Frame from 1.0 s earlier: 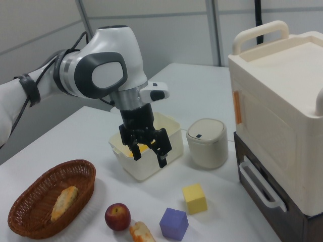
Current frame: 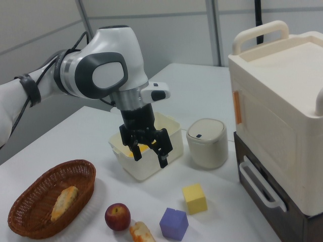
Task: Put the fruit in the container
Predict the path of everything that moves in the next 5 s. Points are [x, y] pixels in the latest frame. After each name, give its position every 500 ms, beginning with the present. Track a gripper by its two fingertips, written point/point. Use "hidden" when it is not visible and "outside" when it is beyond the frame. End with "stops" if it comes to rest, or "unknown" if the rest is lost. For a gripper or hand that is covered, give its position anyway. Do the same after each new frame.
red apple: [118, 217] [118, 217] [118, 217] [118, 217] [118, 217] [118, 217] [119, 216] [120, 215] [121, 195] [127, 170] [138, 157]
gripper: [164, 166]/[140, 160] [164, 166]/[140, 160] [163, 166]/[138, 161] [154, 170]/[129, 165] [136, 181]/[111, 178] [128, 196]/[104, 194] [127, 212]/[103, 210] [127, 216]/[108, 215] [130, 197]/[111, 196] [129, 158]/[113, 154] [137, 134]/[127, 125]

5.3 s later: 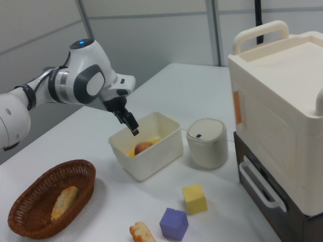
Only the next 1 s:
red apple: [144, 151] [156, 145] [168, 140]
gripper: [136, 134]/[124, 123] [140, 138]/[127, 130] [148, 151]/[130, 147]

